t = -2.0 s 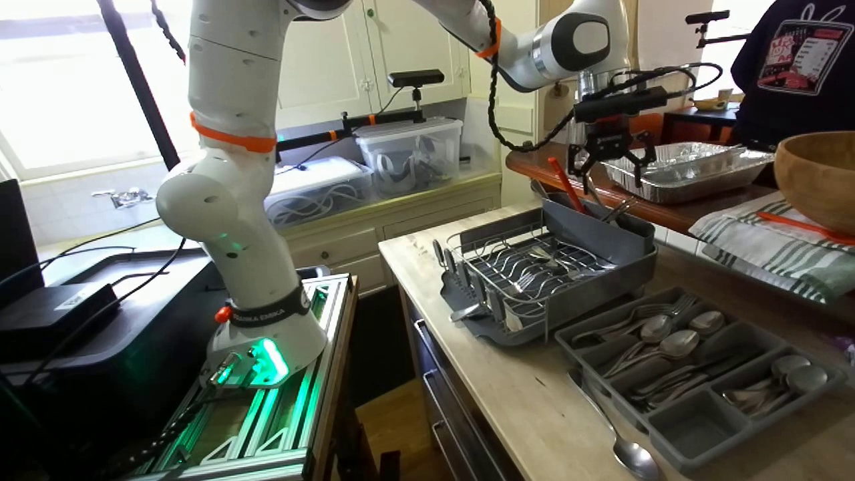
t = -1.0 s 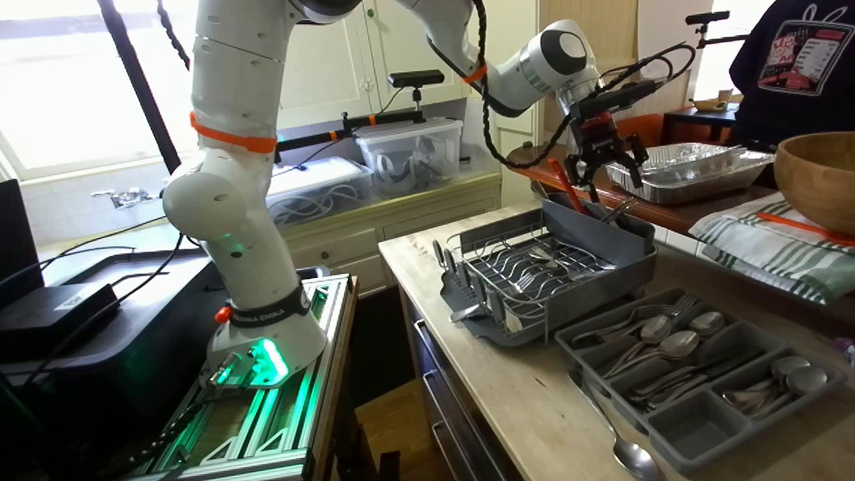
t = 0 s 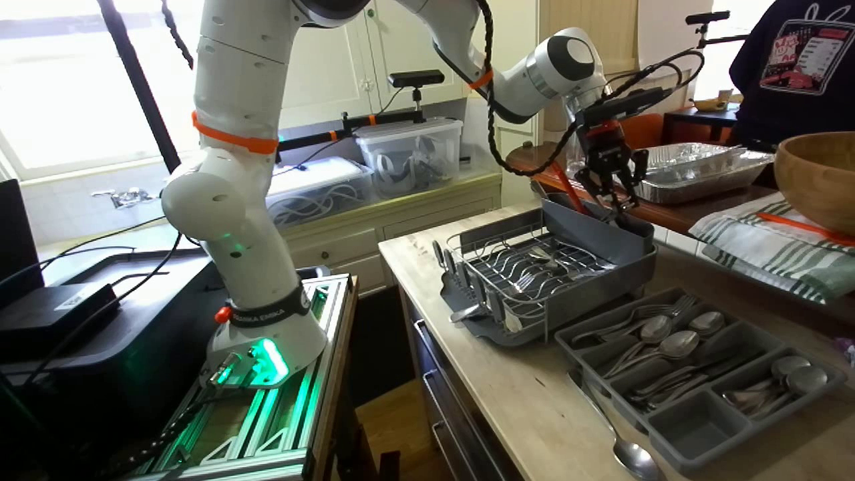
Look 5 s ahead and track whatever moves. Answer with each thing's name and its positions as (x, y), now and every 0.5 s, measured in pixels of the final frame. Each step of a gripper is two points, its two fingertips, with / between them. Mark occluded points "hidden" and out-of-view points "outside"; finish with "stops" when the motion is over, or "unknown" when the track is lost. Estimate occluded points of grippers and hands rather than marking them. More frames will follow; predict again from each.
silver table knife: (605, 226) (610, 212) (618, 188) (635, 162) (653, 141) (667, 146) (671, 178) (689, 222) (727, 267) (722, 277) (716, 274)
silver table knife: (607, 224) (611, 211) (620, 186) (637, 161) (654, 140) (669, 145) (673, 176) (692, 219) (729, 264) (726, 272) (722, 269)
gripper: (637, 207)/(623, 211) (637, 185)/(620, 189) (638, 155)/(621, 158) (653, 129)/(634, 132) (678, 97)/(656, 101) (686, 93)/(661, 97) (680, 122)/(655, 125) (688, 165)/(665, 168) (717, 227)/(694, 225) (710, 231)/(687, 229) (704, 235)/(683, 231)

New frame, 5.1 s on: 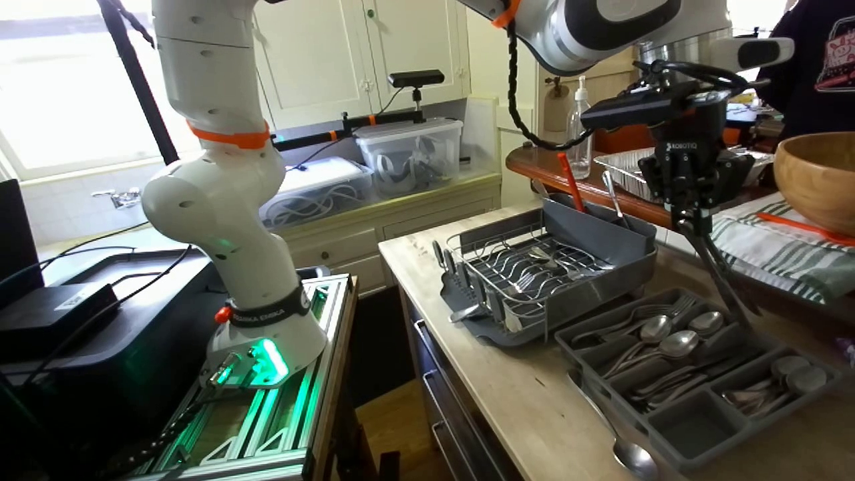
silver table knife: (715, 274) (709, 274) (722, 279) (747, 310) (781, 320) (782, 315) (771, 320) (768, 320) (757, 316) (744, 305) (716, 303)
silver table knife: (721, 269) (716, 269) (722, 273) (740, 305) (773, 319) (775, 316) (762, 320) (759, 321) (751, 315) (741, 302) (714, 300)
gripper: (704, 234)/(684, 231) (701, 237)/(682, 232) (703, 238)/(684, 233) (728, 280)/(709, 271) (746, 286)/(724, 278) (742, 275)/(717, 269) (743, 284)/(718, 278) (746, 287)/(721, 281) (739, 282)/(713, 277) (740, 276)/(712, 273) (693, 277)/(670, 275)

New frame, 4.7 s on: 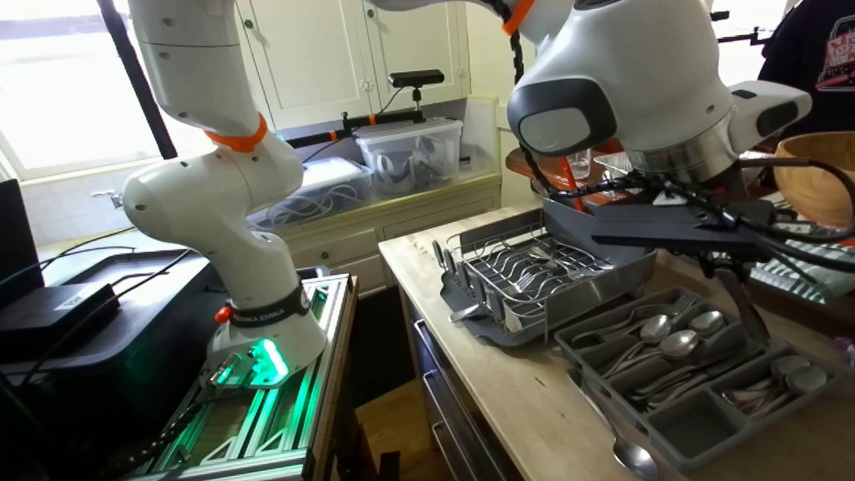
silver table knife: (740, 301) (704, 304) (696, 306) (697, 306) (736, 303) (722, 341) (697, 352) (666, 377) stops
silver table knife: (737, 298) (702, 301) (694, 303) (695, 303) (733, 301) (720, 338) (696, 350) (674, 373) stops
gripper: (742, 278)/(714, 275) (689, 273)/(666, 272) (687, 276)/(665, 274) (687, 276)/(665, 274) (718, 275)/(693, 272) (706, 332)/(681, 324) (676, 342)/(654, 334) (650, 412)/(629, 400) (637, 431)/(617, 418) (645, 399)/(625, 388) (657, 407)/(620, 384)

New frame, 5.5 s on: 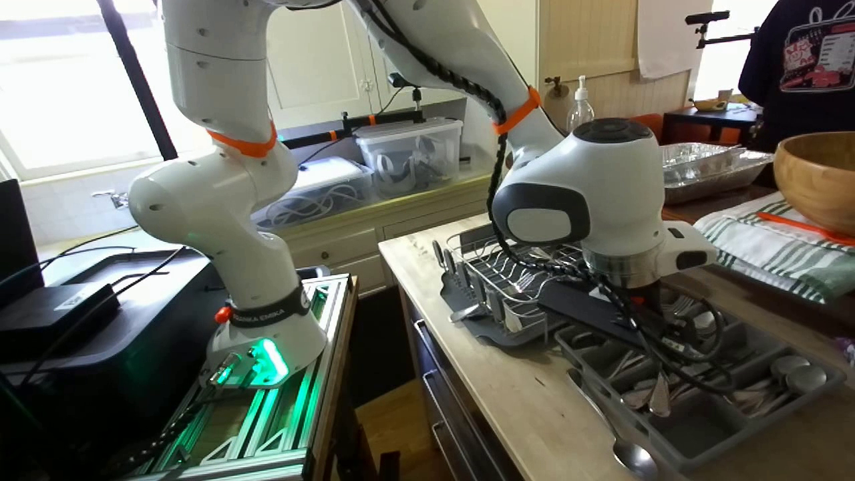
silver table knife: (664, 370) (664, 370) (664, 370) (664, 370) (664, 370) (665, 368) (669, 370) (672, 372) (675, 375) (678, 378) (680, 381)
gripper: (666, 373)/(604, 346) (655, 364)/(592, 341) (674, 348)/(609, 331) (688, 364)/(623, 348) (684, 377)/(642, 365) (669, 362)/(655, 359) (674, 357)/(662, 354) (685, 349)/(673, 343) (674, 367)/(663, 359) (689, 380)/(678, 372) (730, 370)/(682, 346)

